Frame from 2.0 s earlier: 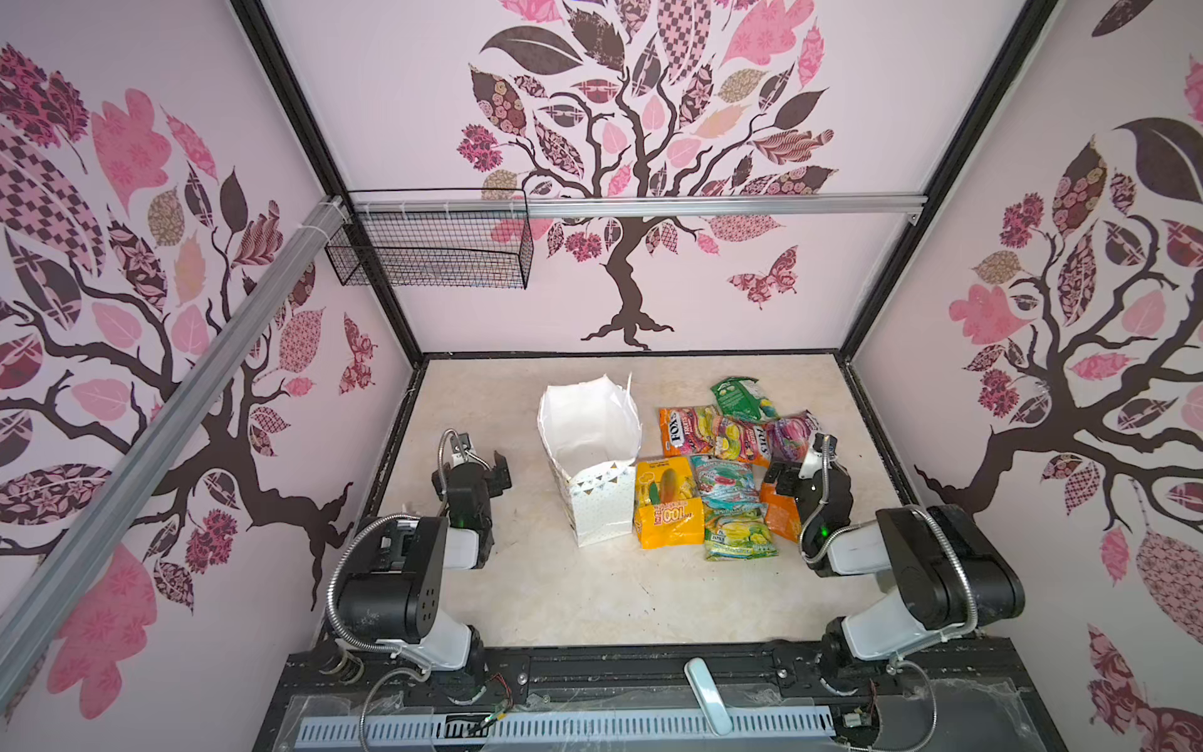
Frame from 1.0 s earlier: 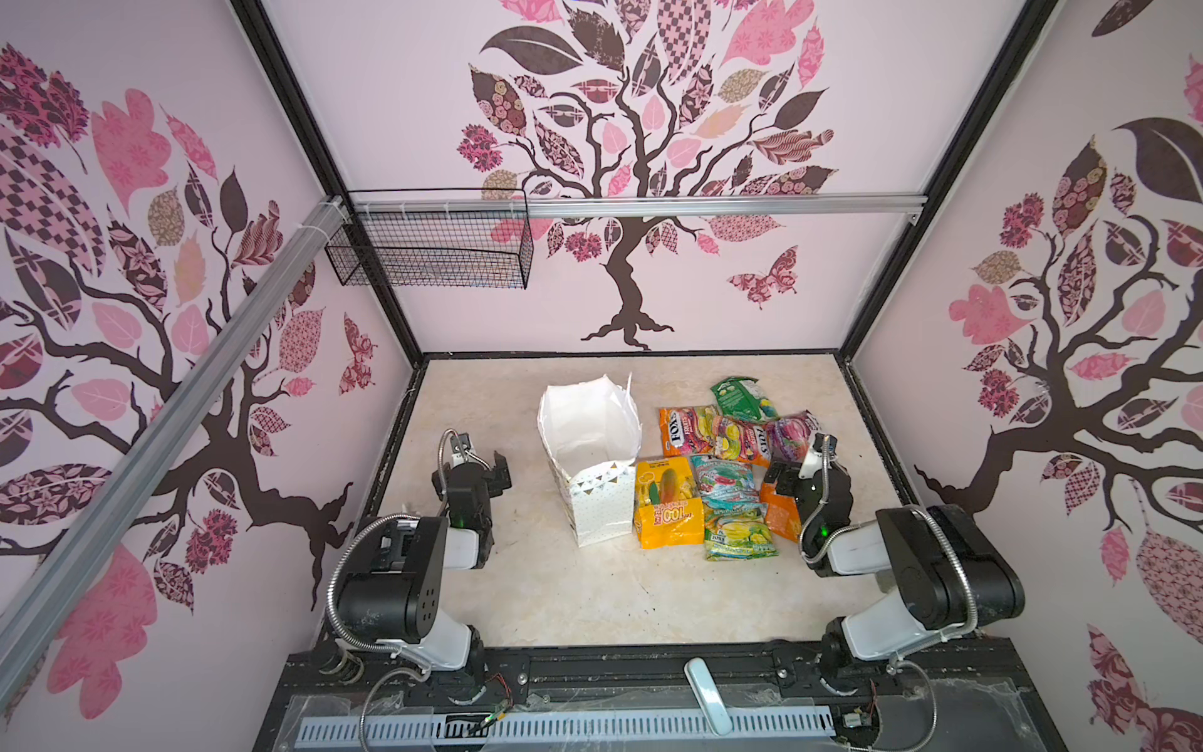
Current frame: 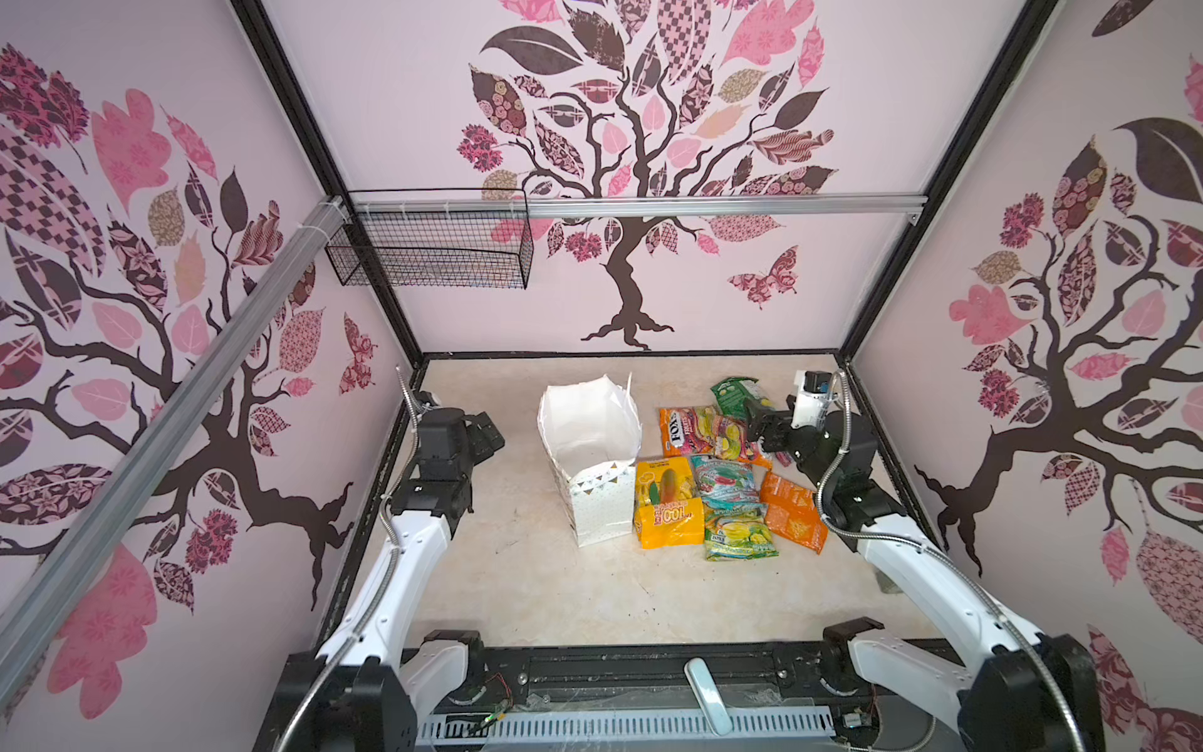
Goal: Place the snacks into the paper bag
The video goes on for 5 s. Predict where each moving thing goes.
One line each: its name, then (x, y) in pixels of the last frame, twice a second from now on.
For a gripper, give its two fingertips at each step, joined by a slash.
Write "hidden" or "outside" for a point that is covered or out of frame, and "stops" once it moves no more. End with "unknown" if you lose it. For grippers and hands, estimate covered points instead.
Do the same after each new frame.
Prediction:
white paper bag: (592, 457) (592, 457) (592, 457) (592, 457) (582, 453) (573, 452) stops
left gripper: (447, 417)/(485, 414) (484, 435)/(507, 423) (528, 463)/(546, 438) (553, 451)/(570, 434) (539, 424)/(544, 417) (532, 417)/(538, 411) (522, 413)/(528, 408) stops
right gripper: (748, 402)/(782, 402) (714, 447)/(743, 427) (677, 468)/(698, 438) (677, 464)/(699, 440) (681, 468)/(707, 448) (686, 480)/(710, 462) (683, 493)/(704, 474) (677, 495)/(696, 477) (671, 498)/(688, 481) stops

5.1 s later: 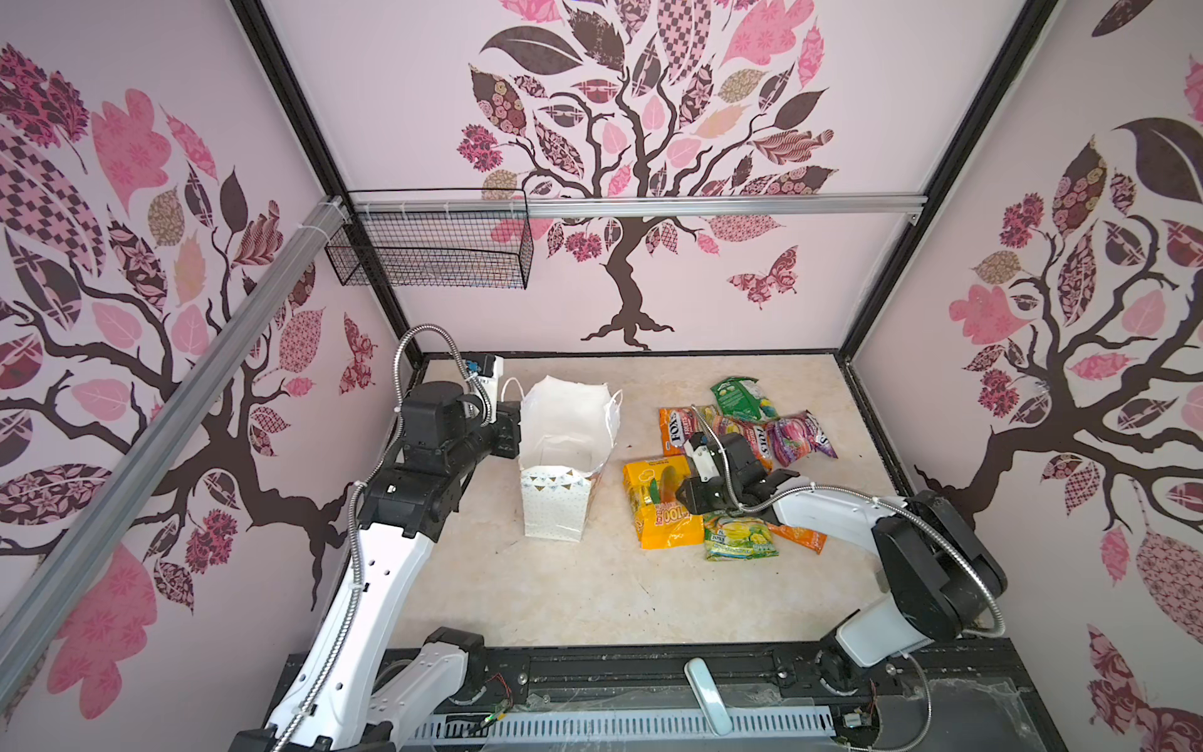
large yellow snack pouch: (664, 502) (662, 502) (658, 502) (669, 492) (677, 476) (673, 437) (673, 398) (667, 367) (639, 347) (592, 380) (583, 402)
right gripper: (675, 496)/(684, 485) (680, 493)/(684, 487) (675, 493)/(679, 487) (677, 480)/(681, 474) (677, 463)/(681, 457) (674, 426)/(677, 420) (677, 386)/(681, 380) (676, 350)/(680, 344) (647, 327)/(651, 321) (593, 361)/(597, 355) (581, 380)/(585, 374)

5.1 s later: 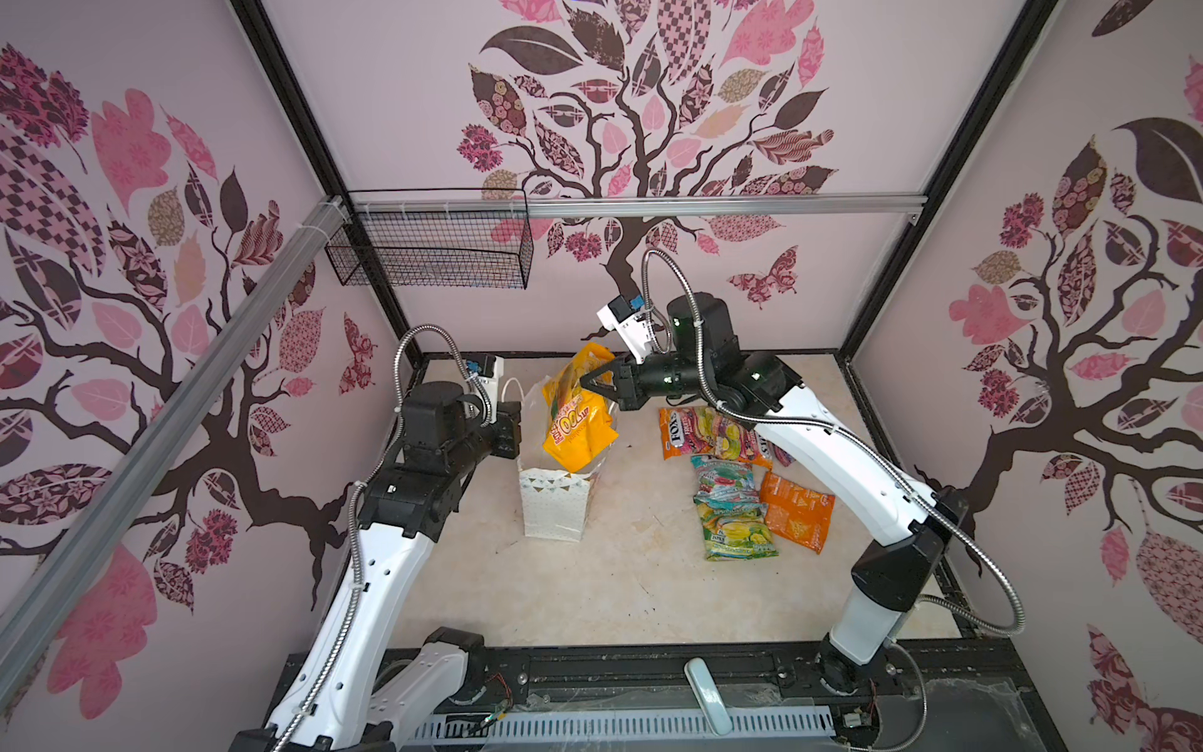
large yellow snack pouch: (581, 406) (579, 399) (578, 394) (577, 389) (567, 408) (577, 421) (577, 431) (573, 438) (573, 440) (570, 462) (570, 462)
right gripper: (579, 384)/(583, 378) (575, 374)/(579, 368) (576, 370)/(580, 365) (577, 367)/(581, 361) (573, 400)/(577, 394) (574, 403)/(578, 397) (569, 414)/(573, 408) (562, 420)/(567, 414) (562, 416)/(570, 408) (560, 404)/(583, 390) (586, 410)/(609, 395)

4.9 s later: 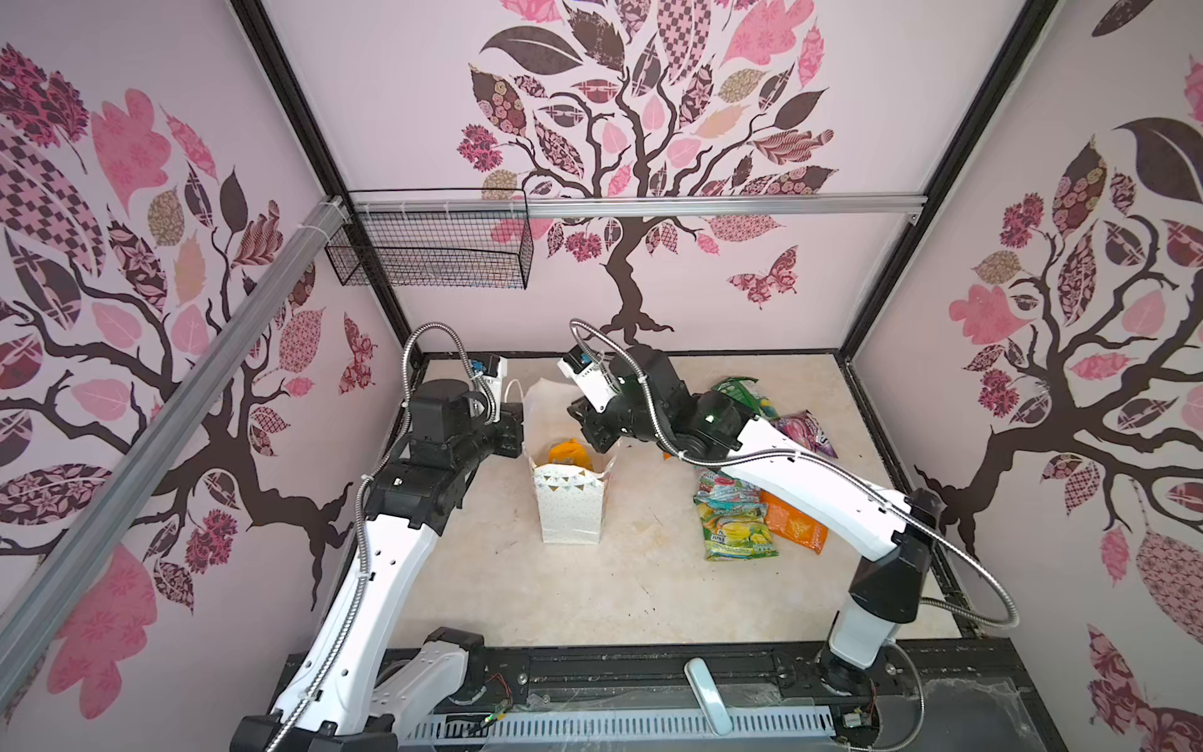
right gripper: (568, 410)/(590, 395) (648, 423)/(673, 409) (684, 477)/(711, 464) (689, 493)/(716, 477) (685, 502)/(710, 484) (684, 506)/(709, 487) (683, 505)/(707, 487) (687, 501)/(707, 487) (691, 497)/(706, 487) (696, 495)/(704, 488) (701, 489)/(706, 484)

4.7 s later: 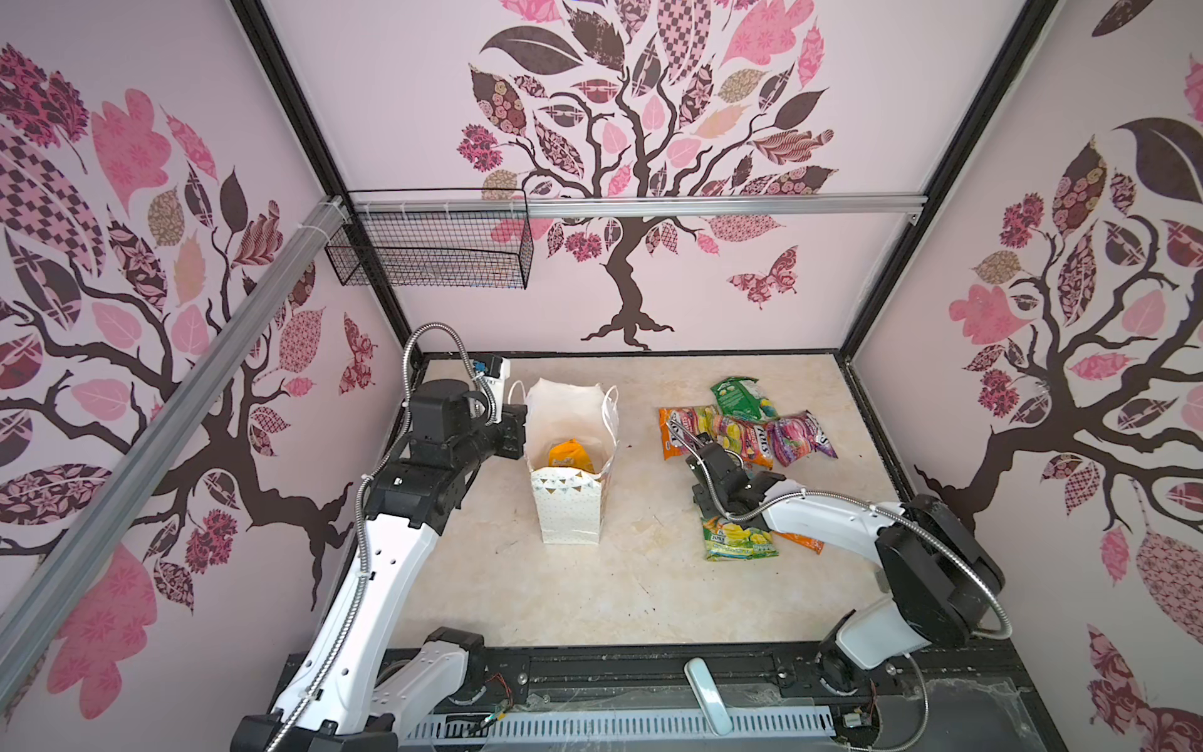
teal candy packet: hidden hidden (703, 466) (686, 443) (687, 411) (662, 380) (630, 361) (573, 382) (558, 402) (560, 411) (560, 415)
right gripper: (697, 494)/(703, 489) (703, 485)/(709, 480) (709, 476)/(714, 472) (696, 452)/(702, 449) (700, 422)/(704, 417) (680, 396)/(685, 390) (647, 378)/(652, 372) (596, 399)/(601, 393) (575, 417)/(581, 412) (572, 426)/(578, 421) (570, 430)/(576, 424)

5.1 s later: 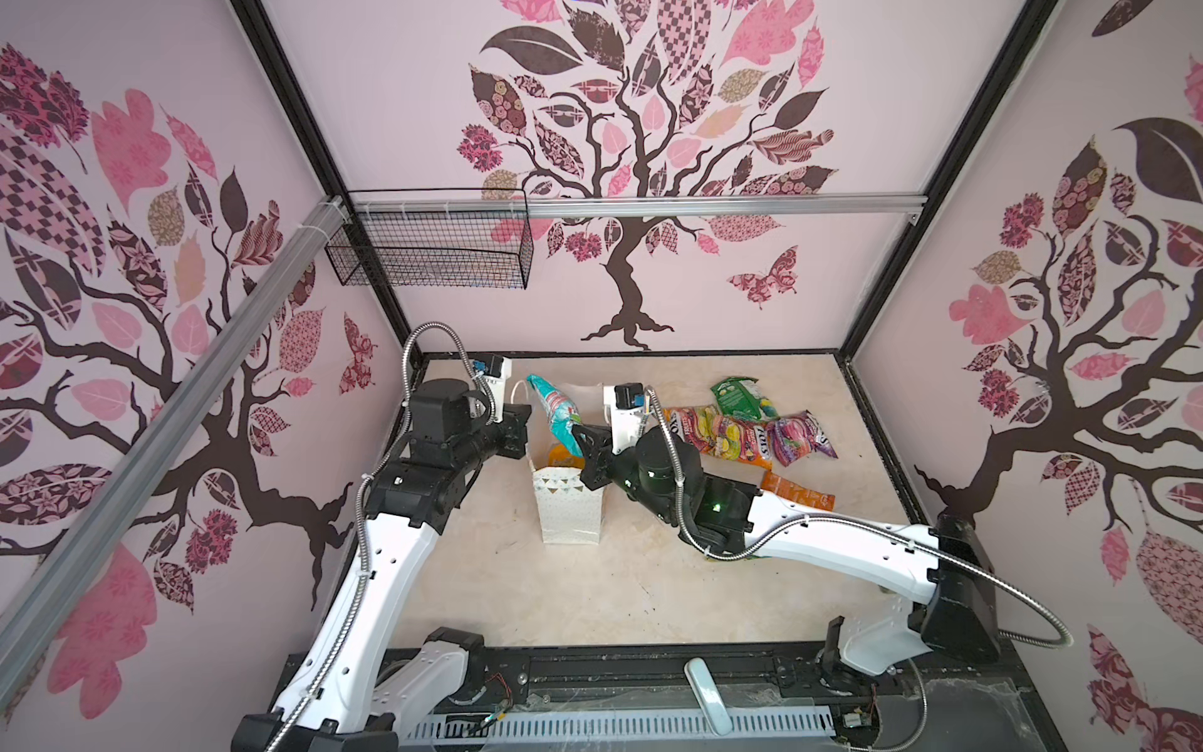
teal candy packet: (560, 415) (562, 419) (570, 464) stops
right gripper: (570, 431)/(575, 425) (570, 434)/(577, 427) (571, 434)/(588, 421) (621, 450)/(642, 438) (670, 466)/(695, 454) (695, 487)/(724, 474) (690, 502)/(718, 491) (686, 511)/(714, 496) stops

